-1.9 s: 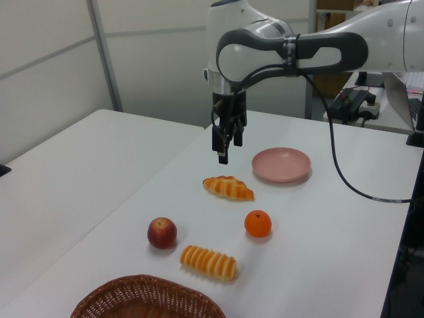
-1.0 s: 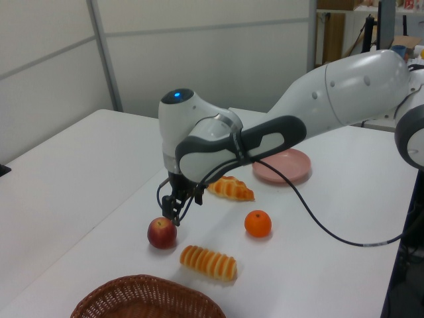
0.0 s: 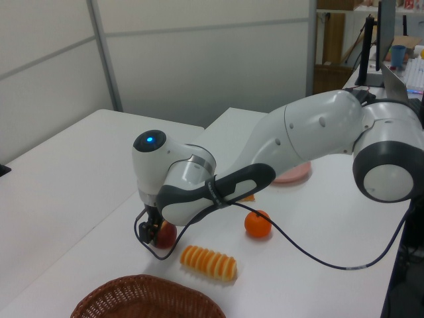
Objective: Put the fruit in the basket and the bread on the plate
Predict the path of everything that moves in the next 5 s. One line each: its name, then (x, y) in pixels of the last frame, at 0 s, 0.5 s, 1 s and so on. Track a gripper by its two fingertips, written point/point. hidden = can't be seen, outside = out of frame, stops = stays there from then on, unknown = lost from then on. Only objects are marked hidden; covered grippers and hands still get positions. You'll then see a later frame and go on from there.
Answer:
red apple: (162, 233) (161, 234) (144, 228) (138, 263) (137, 315) hidden hidden hidden hidden hidden hidden
golden croissant: (229, 188) (229, 188) (229, 188) (229, 188) (229, 188) (229, 188) (229, 188) (229, 188) (227, 188) (228, 170) (255, 135)
gripper: (172, 220)/(152, 242) (168, 224)/(152, 248) (154, 220)/(134, 242) (144, 259)/(122, 289) (141, 290)/outside (180, 198)/(156, 221) (232, 155)/(215, 172) (241, 169)/(226, 185) (237, 182)/(223, 199) (231, 179)/(221, 188) (258, 134)/(254, 136)

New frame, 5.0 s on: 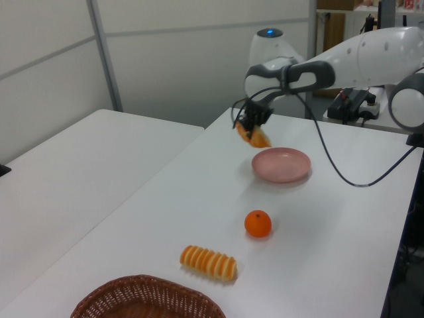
golden croissant: (253, 134) (278, 148) (288, 155) (284, 161) (278, 164) stops
orange: (258, 223) (258, 223) (258, 223) (258, 223) (258, 223) (258, 223) (258, 223) (258, 223) (259, 221) (230, 214) (186, 255)
gripper: (255, 135)/(251, 137) (282, 148)/(278, 150) (294, 149)/(284, 156) (292, 131)/(275, 143) (257, 151)/(241, 166) (244, 189)/(229, 208) (251, 209)/(237, 230) (261, 213)/(248, 235) (266, 214)/(254, 234) (242, 204)/(227, 221) (190, 248)/(171, 270)

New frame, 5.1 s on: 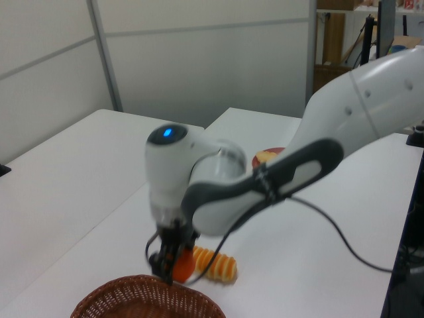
orange: (180, 265) (146, 317) (135, 317) hidden hidden hidden hidden hidden hidden hidden hidden
striped bread roll: (208, 262) (208, 262) (208, 262) (208, 262) (207, 260) (213, 216) (236, 169) (269, 141) (272, 147) (274, 151) (274, 153)
gripper: (186, 260)/(167, 283) (172, 297)/outside (205, 235)/(183, 261) (229, 243)/(212, 270) (227, 257)/(212, 283) (214, 238)/(204, 249) (249, 172)/(241, 177) (285, 141)/(277, 144) (279, 156)/(272, 159) (289, 152)/(271, 161) (282, 150)/(262, 161)

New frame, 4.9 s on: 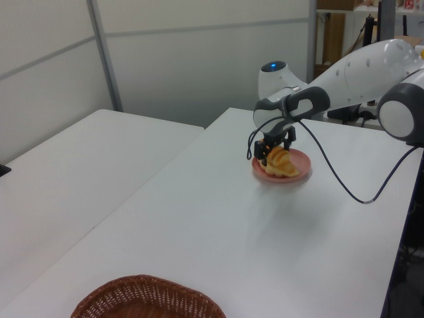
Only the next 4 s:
gripper: (285, 153)/(265, 164) (293, 122)/(272, 134) (283, 124)/(264, 138) (267, 139)/(252, 156) (265, 141)/(251, 158) (264, 138)/(249, 156) stops

